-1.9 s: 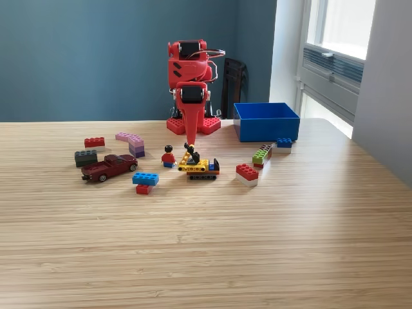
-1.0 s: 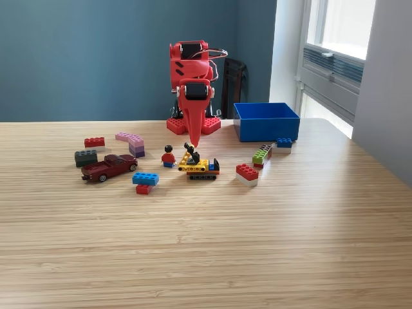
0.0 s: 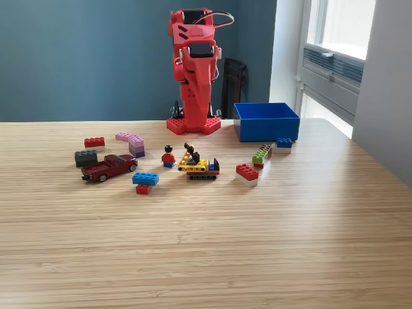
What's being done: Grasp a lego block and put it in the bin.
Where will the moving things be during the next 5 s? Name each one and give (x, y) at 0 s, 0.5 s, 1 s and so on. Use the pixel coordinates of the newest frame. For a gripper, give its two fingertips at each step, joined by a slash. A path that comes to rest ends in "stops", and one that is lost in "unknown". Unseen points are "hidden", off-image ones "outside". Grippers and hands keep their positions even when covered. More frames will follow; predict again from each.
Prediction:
blue and red lego stack: (145, 183) (145, 183) (145, 183) (145, 183) (146, 183) (147, 182) (149, 181) (150, 175) (152, 156) (181, 127) (247, 108)
gripper: (205, 114)/(205, 107) (164, 99)/(154, 88) (158, 132)/(143, 133) (154, 149)/(138, 154) (151, 169)/(133, 177) (160, 181)/(143, 192) (159, 182)/(147, 189) (160, 180)/(148, 188) (154, 165)/(142, 172) (178, 117)/(172, 119) (256, 109)/(263, 112)

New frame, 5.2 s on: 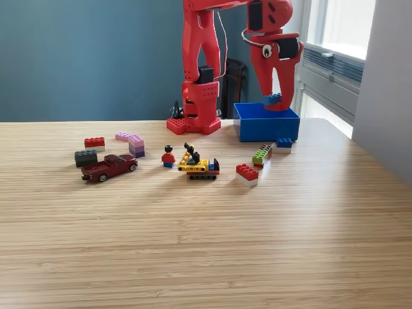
blue and red lego stack: (274, 101) (284, 99) (285, 95) (281, 97) hidden hidden hidden hidden hidden hidden hidden
gripper: (272, 107)/(281, 109) (279, 102)/(291, 106) (278, 99)/(290, 102) (275, 101)/(289, 104) (287, 95)/(309, 99) (281, 92)/(281, 92) (225, 105)/(225, 106) (210, 109)/(210, 109) (208, 121)/(208, 121) (180, 125)/(180, 125) (143, 130)/(143, 130)

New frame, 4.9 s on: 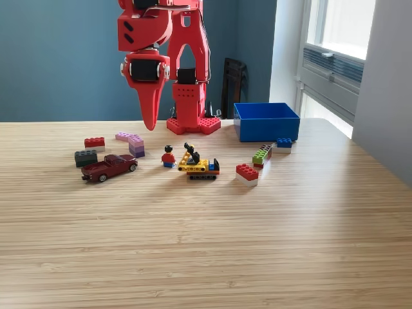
red and white lego stack: (95, 144) (95, 144) (95, 144) (95, 144) (95, 144) (95, 144) (94, 144) (94, 145) (102, 142) (118, 125) (165, 106)
gripper: (149, 130)/(149, 131) (123, 132)/(123, 132) (109, 135)/(109, 135) (108, 135)/(108, 135) (98, 136)/(98, 136) (85, 135)/(85, 136) (98, 143)/(98, 152) (89, 150)/(88, 152) (93, 154)/(92, 155) (109, 131)/(106, 133) (163, 112)/(161, 112)

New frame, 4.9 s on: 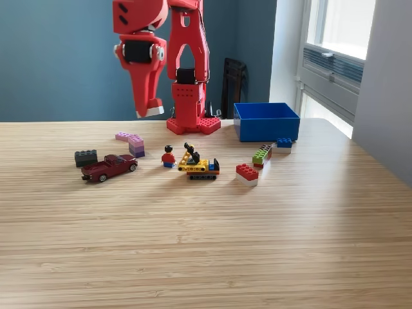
red and white lego stack: (150, 108) (226, 98) (260, 93) (295, 87) hidden hidden hidden hidden hidden hidden hidden
gripper: (148, 116)/(145, 117) (224, 108)/(224, 108) (275, 104)/(278, 104) (294, 94)/(299, 94) (285, 100)/(298, 102) (289, 97)/(291, 97) (259, 108)/(259, 108) (197, 116)/(197, 116) (185, 123)/(185, 123) (185, 130)/(185, 130) (171, 132)/(171, 132)

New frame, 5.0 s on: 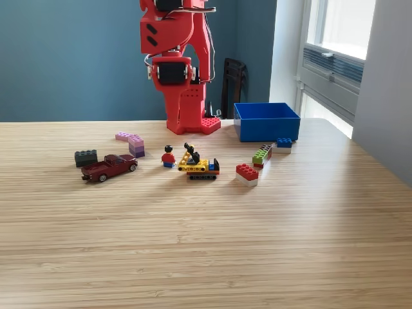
pink and purple lego stack: (136, 146) (136, 146) (136, 146) (136, 146) (135, 145) (133, 145) (131, 144) (129, 144) (132, 143) (139, 140) (152, 125)
gripper: (171, 132)/(171, 132) (128, 129)/(128, 129) (137, 138)/(137, 138) (150, 128)/(140, 133) (155, 131)/(143, 139) (147, 135)/(134, 143) (139, 136)/(125, 144) (134, 140)/(120, 149) (134, 147)/(128, 150) (138, 148)/(134, 150) (137, 127)/(133, 129)

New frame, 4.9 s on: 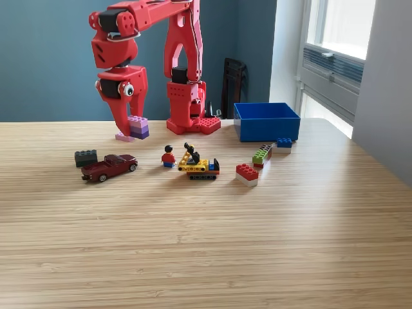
pink and purple lego stack: (138, 127) (207, 115) (276, 102) (286, 93) hidden hidden hidden hidden hidden hidden hidden
gripper: (135, 133)/(131, 135) (192, 119)/(190, 120) (269, 111)/(272, 112) (282, 102)/(287, 103) (278, 104)/(291, 108) (285, 100)/(288, 100) (239, 114)/(240, 114) (213, 117)/(213, 117) (213, 117)/(213, 117) (212, 119)/(212, 119) (226, 133)/(226, 133)

